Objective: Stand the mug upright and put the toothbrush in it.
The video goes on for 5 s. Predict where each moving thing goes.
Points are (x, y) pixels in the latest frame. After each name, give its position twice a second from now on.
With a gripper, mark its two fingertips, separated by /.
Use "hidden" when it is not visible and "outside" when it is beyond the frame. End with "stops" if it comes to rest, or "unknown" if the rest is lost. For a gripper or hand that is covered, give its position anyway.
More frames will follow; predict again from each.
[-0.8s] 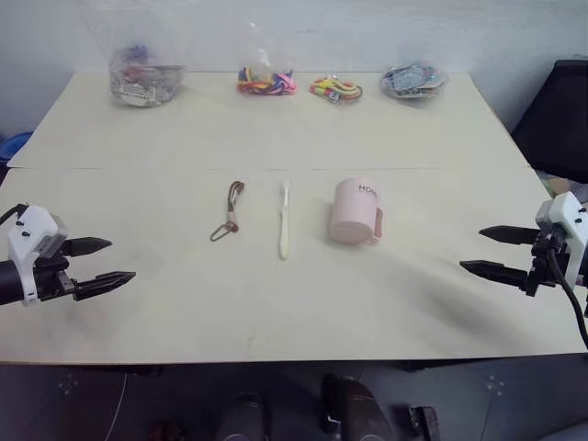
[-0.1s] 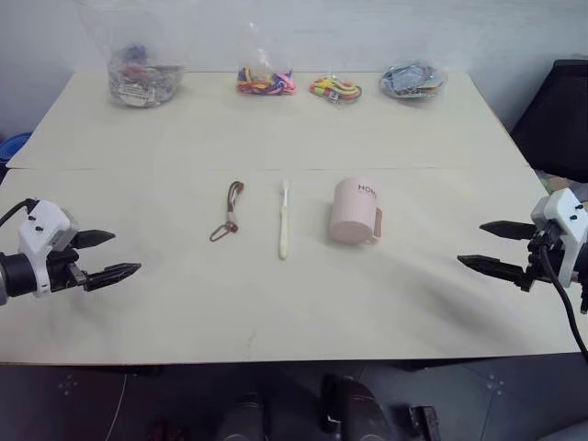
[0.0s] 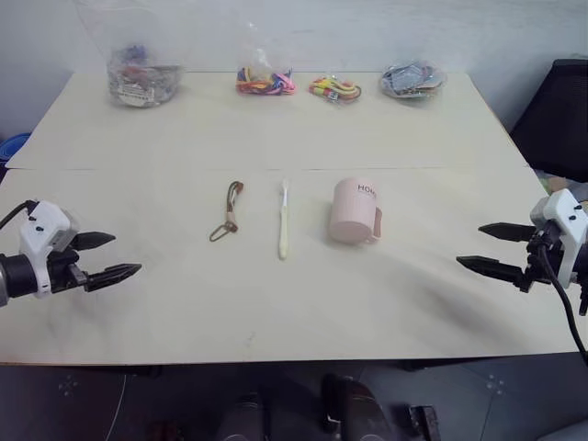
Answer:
brown lanyard keychain: (231, 212) (231, 212) (237, 211) (239, 210) (124, 224) hidden hidden hidden hidden hidden hidden
pink mug: (356, 211) (356, 211) (362, 212) (364, 212) (355, 212) (350, 211) (346, 211) (342, 210) (336, 215) (319, 200) (306, 198)
left gripper: (116, 237)/(141, 266) (130, 231)/(158, 255) (227, 217)/(237, 223) (242, 213)/(245, 219) (122, 226)/(125, 234) (139, 226)/(146, 242) (199, 221)/(208, 246) (247, 217)/(258, 250) (247, 209)/(256, 243) (239, 203)/(250, 236) (228, 202)/(242, 233)
right gripper: (478, 229)/(456, 258) (467, 225)/(445, 255) (397, 210)/(381, 257) (382, 210)/(366, 259) (374, 214)/(360, 263) (386, 210)/(367, 248) (403, 204)/(378, 228) (405, 205)/(377, 216) (370, 215)/(356, 220) (348, 191)/(343, 195) (337, 185)/(331, 187)

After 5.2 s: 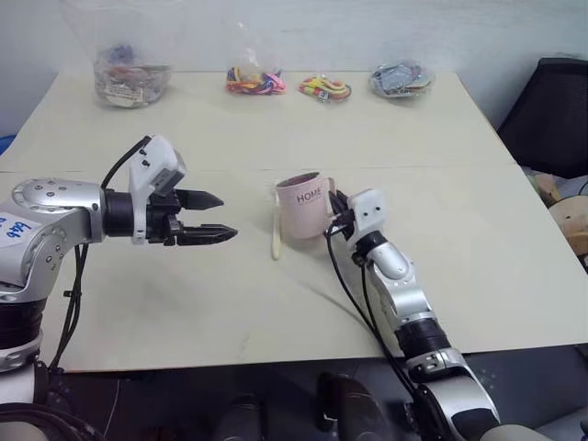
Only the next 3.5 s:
white toothbrush: (277, 221) (272, 220) (270, 219) (279, 219) (280, 218) (280, 191) (307, 112) (333, 179)
pink mug: (304, 205) (300, 223) (304, 225) (312, 224) stops
left gripper: (224, 203)/(238, 232) (243, 206)/(255, 235) (255, 203)/(265, 223) (276, 201)/(282, 206) (283, 202)/(288, 208) (286, 180)/(291, 186) (312, 96)/(319, 101) (338, 148)/(352, 157)
right gripper: (336, 190)/(329, 192) (347, 197)/(321, 222) (363, 205)/(339, 240) (382, 205)/(369, 257) (381, 186)/(364, 239) (391, 186)/(371, 238) (396, 179)/(373, 229) (399, 176)/(374, 225)

